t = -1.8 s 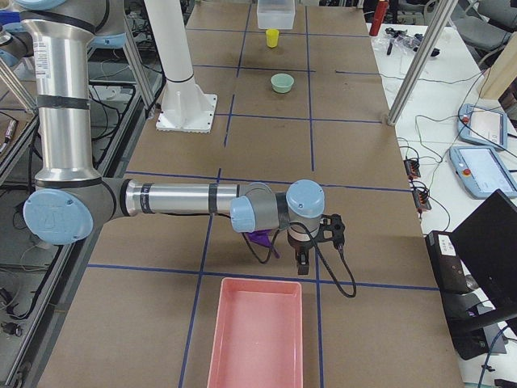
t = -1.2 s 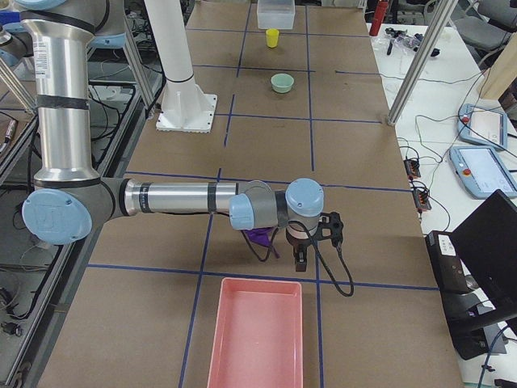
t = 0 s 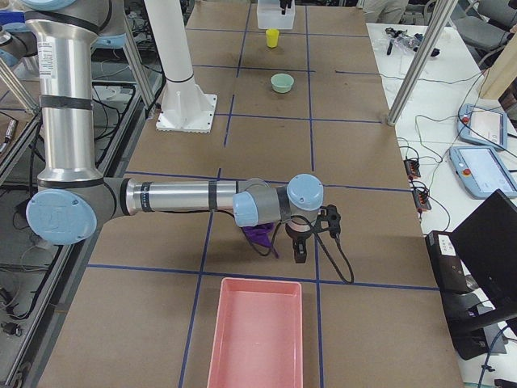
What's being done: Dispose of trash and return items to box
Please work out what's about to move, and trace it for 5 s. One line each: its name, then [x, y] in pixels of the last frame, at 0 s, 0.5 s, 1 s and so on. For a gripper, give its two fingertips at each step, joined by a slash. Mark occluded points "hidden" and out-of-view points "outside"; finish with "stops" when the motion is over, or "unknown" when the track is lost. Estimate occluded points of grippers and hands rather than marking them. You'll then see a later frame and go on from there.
yellow cup: [272, 38] [272, 38] [272, 38] [272, 38] hidden hidden hidden hidden [283, 2] [282, 6] [282, 11]
robot's left gripper: [289, 11]/[284, 17] [283, 22]/[277, 27] [279, 30]/[273, 35] [276, 35]/[270, 39] [279, 35]/[278, 36] [291, 11]/[291, 11] outside outside [281, 2]/[281, 2] [282, 12]/[281, 12] [281, 15]/[280, 16]

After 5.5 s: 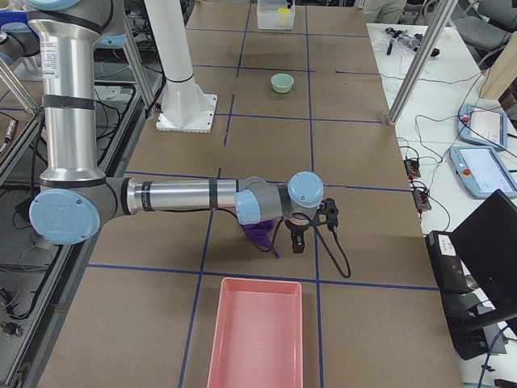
pale green bowl: [282, 82] [282, 82] [282, 82] [282, 82] [282, 82] [282, 82] [282, 82] [294, 64] [305, 45] [314, 31] hidden
purple cloth: [259, 227] [259, 227] [261, 227] [263, 226] [267, 227] [279, 238] [291, 249] [274, 277] [256, 306] [244, 330] [250, 340]
robot's left gripper: [290, 8]/[289, 11] outside/[300, 1] [303, 11]/[303, 14] [296, 36]/[296, 40] [285, 56]/[285, 61] [281, 71]/[281, 76] [280, 78]/[279, 82] [283, 75]/[283, 76] [301, 52]/[301, 52] [316, 19]/[316, 19] outside
robot's right gripper: [293, 220]/[296, 246] [280, 203]/[281, 227] [267, 209]/[270, 230] [267, 217]/[267, 222] [275, 212]/[275, 212] [288, 219]/[288, 220] [296, 233]/[296, 234] [291, 259]/[291, 260] [268, 289]/[268, 289] [247, 326]/[247, 327] [253, 333]/[253, 334]

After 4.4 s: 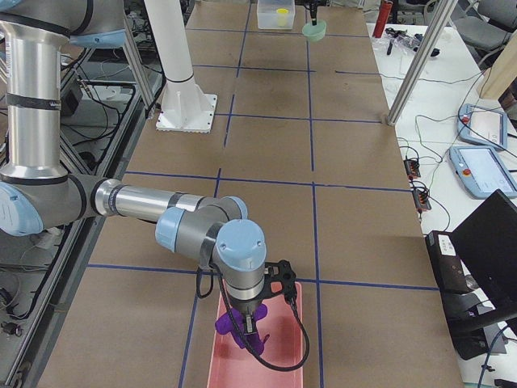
pale green bowl: [314, 31] hidden hidden hidden hidden hidden [274, 9] stops
purple cloth: [242, 327] [248, 338] [254, 347] stops
robot's left gripper: [314, 28]/[314, 28] outside outside outside outside [274, 1]/[274, 1] outside/[274, 2] outside outside outside/[295, 1] outside/[289, 6]
robot's right gripper: [249, 318]/[249, 319] [251, 335]/[251, 335] [261, 313]/[266, 333] [289, 268]/[297, 299] [296, 253]/[304, 282] [297, 249]/[306, 278] [298, 245]/[307, 273] [300, 228]/[307, 256] [299, 222]/[303, 250] [300, 220]/[303, 247] [301, 219]/[304, 245]

